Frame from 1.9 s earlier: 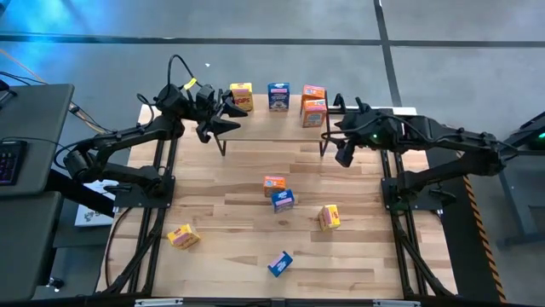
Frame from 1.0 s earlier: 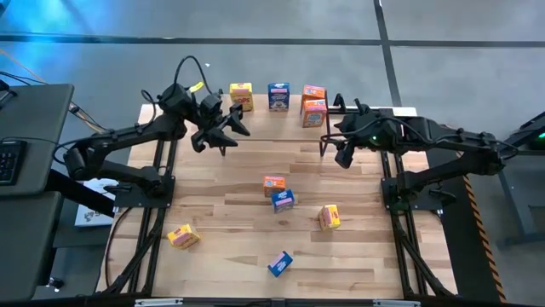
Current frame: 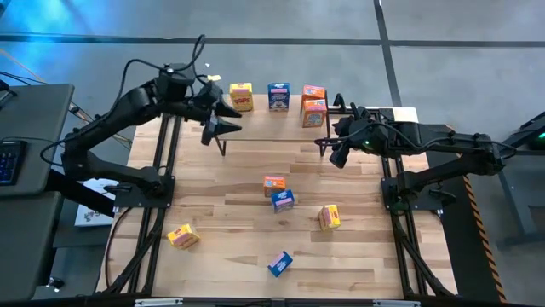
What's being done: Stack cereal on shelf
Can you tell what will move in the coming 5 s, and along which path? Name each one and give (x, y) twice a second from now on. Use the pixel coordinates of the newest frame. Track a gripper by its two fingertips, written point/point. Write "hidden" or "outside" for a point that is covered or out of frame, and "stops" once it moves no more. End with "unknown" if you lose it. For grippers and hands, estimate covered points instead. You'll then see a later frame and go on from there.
robot's left gripper: (242, 117)/(241, 128) (218, 131)/(221, 142) (211, 157)/(213, 169) (201, 173)/(205, 185) (191, 191)/(197, 203) (185, 207)/(189, 220) (186, 221)/(189, 235) (174, 221)/(180, 234) (172, 222)/(179, 235) (172, 224)/(178, 237) (175, 228)/(182, 241)

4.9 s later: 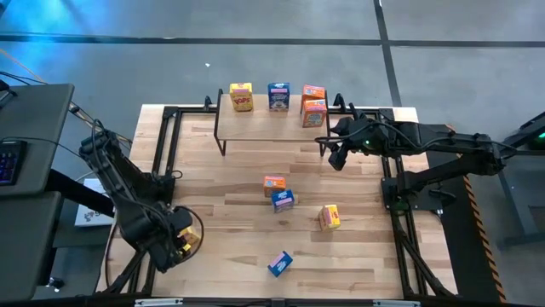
yellow cereal box: (183, 236) (185, 238) (191, 231) (199, 223) (210, 203) (217, 171) (222, 133) (233, 118) (239, 109) stops
robot's left gripper: (175, 227)/(181, 239) (177, 231)/(184, 243) (180, 234)/(184, 242) (184, 229)/(187, 236) (200, 197)/(203, 205) (206, 169)/(208, 177) (209, 131)/(212, 139) (222, 104)/(224, 112) (226, 106)/(227, 114) stops

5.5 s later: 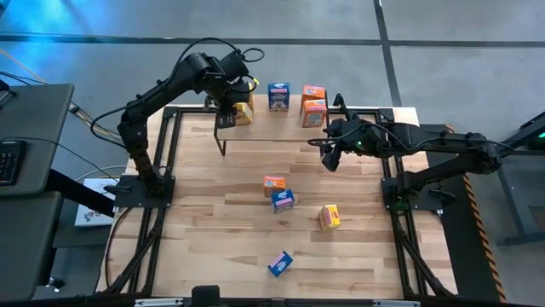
robot's left gripper: (234, 107)/(234, 114) (236, 104)/(237, 112) (236, 105)/(236, 113) (235, 103)/(235, 113) (234, 101)/(234, 113) (233, 99)/(234, 111) (228, 94)/(229, 107) (215, 92)/(219, 105) (204, 106)/(209, 119) (213, 117)/(217, 129) (220, 114)/(224, 126)

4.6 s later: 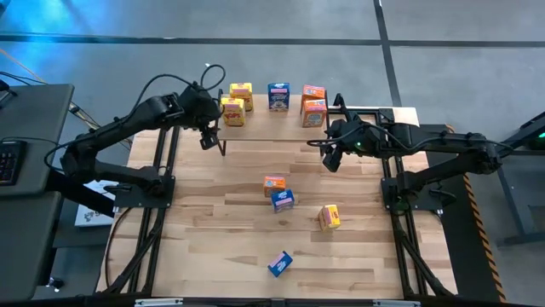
robot's left gripper: (215, 117)/(219, 129) (222, 114)/(226, 126) (226, 113)/(230, 124) (226, 113)/(230, 124) (227, 114)/(231, 126) (228, 114)/(232, 126) (225, 118)/(229, 130) (231, 132)/(234, 144) (234, 141)/(236, 154) (236, 149)/(237, 162) (237, 163)/(238, 176)
robot's right gripper: (317, 144)/(324, 133) (317, 144)/(324, 133) (317, 144)/(324, 133) (317, 144)/(324, 133) (317, 144)/(324, 132) (317, 144)/(324, 133) (317, 145)/(324, 134) (316, 153)/(321, 142) (314, 159)/(318, 148) (313, 169)/(316, 154) (313, 181)/(317, 168)

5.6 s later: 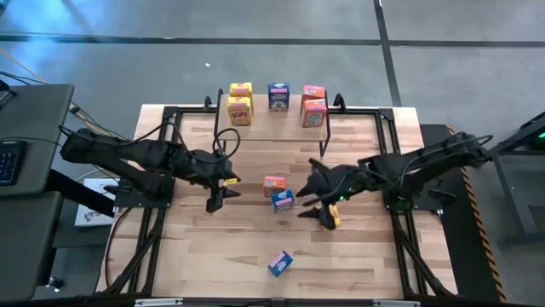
blue cereal box: (280, 263) (280, 263) (280, 263) (280, 263) (280, 263) (280, 263) (279, 261) (277, 257) (275, 253) (272, 209) (273, 165)
robot's left gripper: (240, 181)/(240, 194) (240, 182)/(240, 196) (240, 182)/(240, 196) (240, 182)/(240, 195) (240, 182)/(240, 195) (240, 182)/(240, 195) (240, 182)/(240, 195) (240, 182)/(240, 195) (240, 177)/(242, 190) (240, 171)/(243, 184) (239, 153)/(244, 166)
robot's right gripper: (298, 215)/(296, 197) (295, 248)/(287, 228) (293, 264)/(283, 244) (289, 270)/(279, 252) (288, 271)/(278, 254) (289, 272)/(279, 254) (287, 271)/(279, 256) (286, 269)/(280, 258) (279, 256)/(274, 244) (275, 215)/(272, 202) (277, 162)/(277, 149)

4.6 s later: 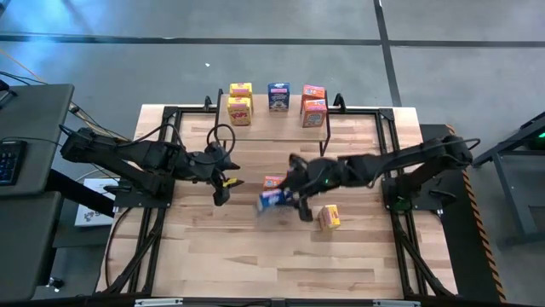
blue cereal box: (272, 200) (273, 156) (275, 112) (282, 96) (279, 101) (278, 104) stops
robot's left gripper: (240, 168)/(243, 182) (239, 150)/(244, 163) (239, 147)/(243, 161) (239, 148)/(243, 161) (235, 137)/(242, 149) (235, 132)/(242, 144) stops
robot's right gripper: (275, 204)/(273, 192) (277, 152)/(278, 140) (281, 113)/(284, 100) (289, 97)/(292, 84) (279, 103)/(281, 92) (281, 106)/(283, 95) stops

